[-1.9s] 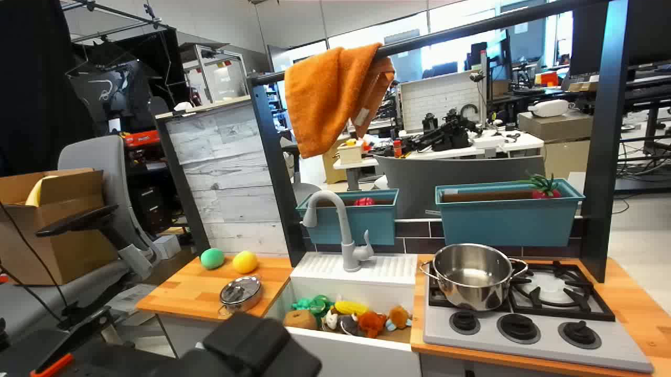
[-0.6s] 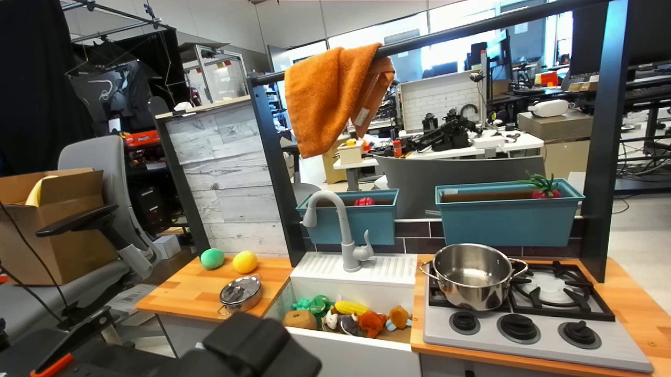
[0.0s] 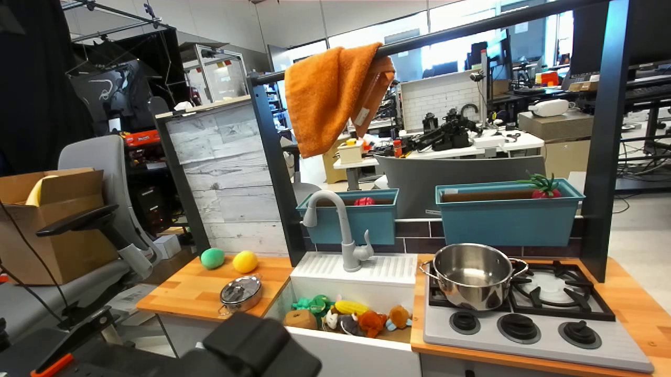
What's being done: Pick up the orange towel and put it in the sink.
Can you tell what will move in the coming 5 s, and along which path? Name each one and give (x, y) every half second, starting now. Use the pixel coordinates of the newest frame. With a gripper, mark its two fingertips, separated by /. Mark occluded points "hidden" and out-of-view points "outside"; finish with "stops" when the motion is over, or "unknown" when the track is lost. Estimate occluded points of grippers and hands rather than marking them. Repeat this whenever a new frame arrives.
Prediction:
gripper: outside/(19, 31) outside/(166, 11) outside/(243, 19) (312, 15)/(273, 32) (307, 42)/(271, 41) (307, 49)/(282, 42) (300, 36)/(291, 32) (290, 63)/(297, 64) (283, 70)/(295, 73) (283, 65)/(289, 63) (299, 53)/(301, 50)

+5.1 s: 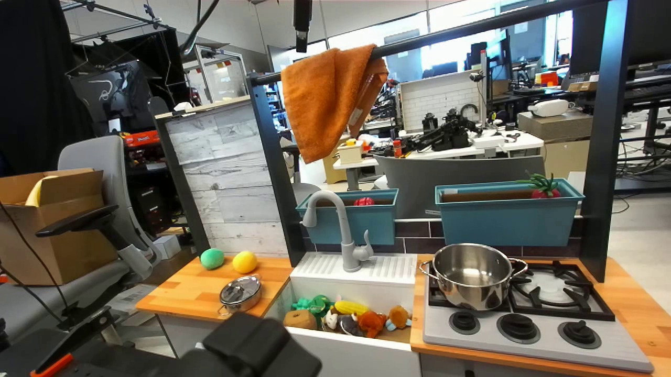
orange towel: (329, 97) (329, 97) (329, 96) (328, 93) (327, 98) (327, 98) (327, 98) (327, 98) (330, 98) (332, 97) (315, 99)
gripper: (303, 53)/(303, 50) (314, 61)/(312, 59) (315, 74)/(314, 72) (313, 72)/(312, 70) (267, 26)/(264, 26) (245, 8)/(236, 10) (290, 26)/(272, 27) (309, 56)/(291, 56) (312, 67)/(299, 66) (310, 64)/(308, 63) (292, 63)/(291, 63)

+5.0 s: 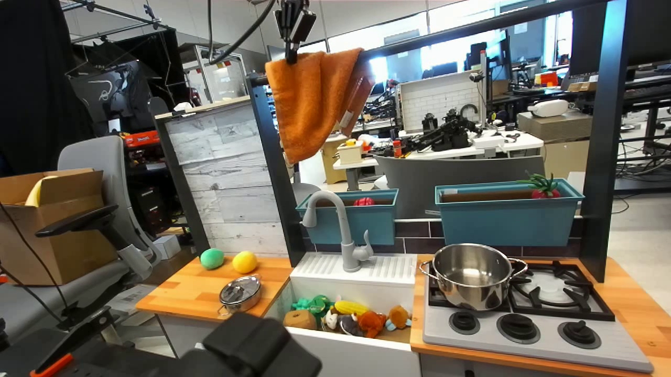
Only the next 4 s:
orange towel: (315, 99) (267, 82) (255, 155) (210, 226) (235, 208) (307, 213) (328, 243) (346, 274) (362, 302)
gripper: (292, 63)/(291, 63) (238, 25)/(237, 25) (228, 87)/(227, 86) (215, 146)/(214, 146) (209, 140)/(209, 140) (275, 144)/(274, 144) (328, 152)/(325, 153) (341, 146)/(323, 151) (343, 140)/(317, 147)

